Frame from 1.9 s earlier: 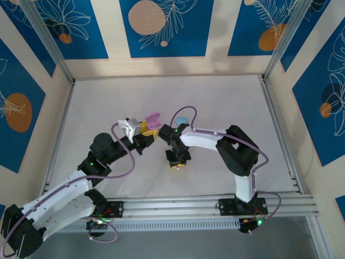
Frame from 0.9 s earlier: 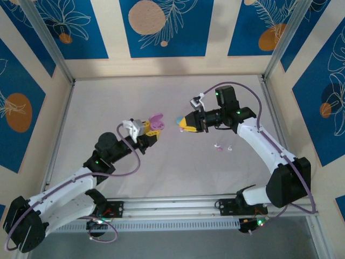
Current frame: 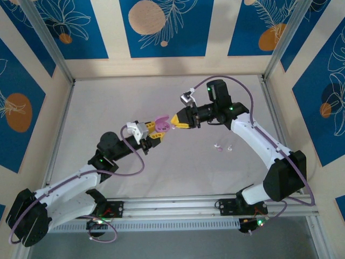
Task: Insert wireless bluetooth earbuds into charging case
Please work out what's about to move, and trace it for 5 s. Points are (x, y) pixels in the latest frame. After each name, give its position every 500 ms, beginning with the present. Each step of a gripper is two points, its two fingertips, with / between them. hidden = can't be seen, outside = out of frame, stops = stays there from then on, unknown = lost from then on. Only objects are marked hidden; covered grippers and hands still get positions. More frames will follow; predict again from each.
purple earbud: (173, 127) (170, 126) (168, 126) (168, 126) (168, 126) (166, 125) (164, 125) stops
purple earbud: (220, 149) (220, 149) (220, 149) (220, 149) (220, 149) (220, 149) (220, 149) (220, 149) (219, 150) (215, 154) (204, 158)
robot's right gripper: (171, 120)/(172, 121) (168, 119)/(169, 119) (167, 118)/(168, 119) (167, 118)/(170, 119) (168, 117)/(172, 117) (184, 109)/(190, 110) (224, 137)/(229, 141) (224, 145)/(229, 147) (224, 146)/(228, 148) (218, 150)/(222, 151) (205, 155)/(211, 156)

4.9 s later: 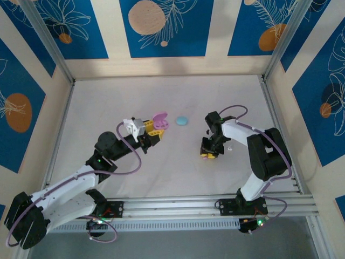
purple earbud: (205, 158) (200, 159) (199, 159) (199, 159) (199, 160) stops
robot's right gripper: (208, 154)/(213, 155) (199, 157)/(205, 159) (197, 152)/(204, 152) (198, 154)/(205, 153) (197, 157)/(205, 156) (199, 154)/(206, 153) (198, 158)/(203, 157) stops

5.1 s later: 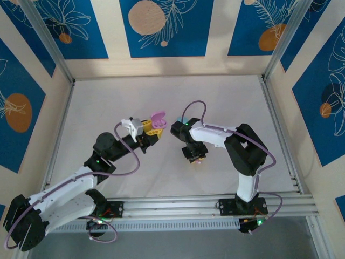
purple charging case: (159, 120) (159, 120) (159, 120) (159, 120) (159, 120) (159, 120) (159, 120) (160, 121) (161, 121) (165, 122) (169, 123)
purple earbud: (163, 124) (163, 124) (163, 124) (163, 124) (163, 124) (163, 124) (163, 124) (163, 124) (164, 124) (169, 125) (173, 126)
purple earbud: (198, 162) (198, 162) (199, 163) (201, 163) (203, 161) (203, 162) (203, 162) (201, 158) (197, 151) (188, 142) (178, 134)
robot's left gripper: (157, 122)/(161, 127) (157, 122)/(161, 127) (157, 122)/(161, 127) (157, 122)/(161, 127) (157, 122)/(161, 127) (157, 122)/(161, 127) (157, 122)/(161, 127) (158, 122)/(162, 127) (159, 122)/(163, 127) (168, 125)/(171, 130) (171, 125)/(174, 130)
robot's right gripper: (198, 157)/(203, 155) (197, 158)/(202, 156) (199, 159)/(203, 157) (201, 158)/(205, 157) (203, 157)/(208, 156) (204, 159)/(208, 157) (203, 157)/(208, 156) (204, 157)/(207, 157) (199, 145)/(202, 145) (183, 120)/(185, 121) (172, 119)/(174, 120)

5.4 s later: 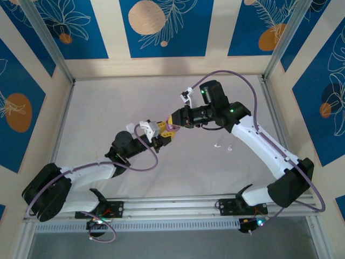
purple charging case: (172, 124) (172, 123) (172, 122) (172, 121) (172, 121) (173, 121) (173, 123) (173, 123) (174, 122) (177, 122) (193, 123)
robot's left gripper: (171, 124)/(175, 129) (172, 123)/(175, 128) (172, 123)/(175, 128) (172, 122)/(175, 127) (171, 122)/(175, 127) (172, 122)/(175, 127) (171, 122)/(175, 127) (172, 121)/(175, 126) (173, 120)/(176, 125) (172, 118)/(178, 128) (157, 116)/(169, 128)
robot's right gripper: (171, 118)/(173, 118) (171, 118)/(173, 118) (171, 118)/(174, 119) (171, 117)/(176, 117) (171, 115)/(177, 116) (180, 104)/(187, 105) (173, 107)/(181, 108) (177, 115)/(184, 119) (174, 117)/(176, 121) (178, 116)/(179, 119) (199, 115)/(201, 118)

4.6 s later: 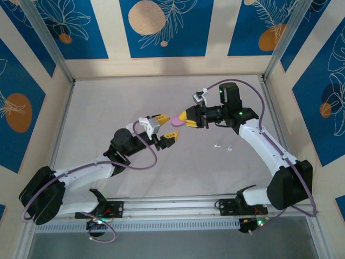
purple charging case: (178, 121) (197, 123) stops
white charging case: (131, 128) (131, 128) hidden hidden hidden (131, 130) hidden hidden hidden hidden (176, 167)
robot's left gripper: (170, 117)/(178, 130) (154, 117)/(166, 127) (140, 121)/(155, 127) (133, 121)/(148, 123) (125, 123)/(139, 121) (125, 126)/(137, 124) (126, 129)/(134, 127) (133, 132)/(140, 131) (161, 146)/(167, 150) (176, 161)/(179, 168) (171, 152)/(178, 169)
robot's right gripper: (181, 115)/(182, 117) (201, 119)/(204, 122) (200, 121)/(203, 124) (200, 122)/(207, 127) (207, 114)/(216, 118) (211, 119)/(220, 123) (211, 123)/(220, 127) (210, 124)/(219, 128) (216, 124)/(224, 128) (218, 126)/(226, 131) (212, 124)/(221, 124)

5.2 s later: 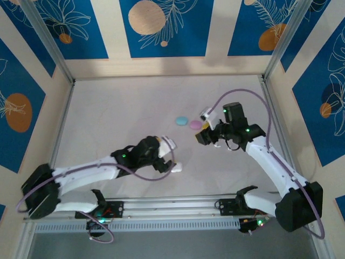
white charging case: (176, 167) (176, 167) (176, 167) (174, 166) (172, 159) (174, 143) (177, 134) (177, 132) (177, 132) (175, 130) (173, 129)
robot's left gripper: (163, 142)/(175, 158) (125, 132)/(143, 133) (124, 133)/(142, 132) (125, 133)/(142, 133) (127, 132)/(144, 131) (149, 125)/(159, 129) (169, 127)/(175, 134) (178, 130)/(181, 133) (178, 130)/(181, 133) (180, 131)/(182, 132) (175, 127)/(176, 130)
robot's right gripper: (200, 132)/(208, 125) (186, 160)/(186, 150) (183, 167)/(182, 156) (181, 167)/(180, 158) (179, 163)/(179, 155) (181, 138)/(184, 130) (182, 134)/(185, 125) (182, 133)/(185, 125) (182, 133)/(185, 124) (182, 132)/(186, 123) (187, 128)/(195, 117)

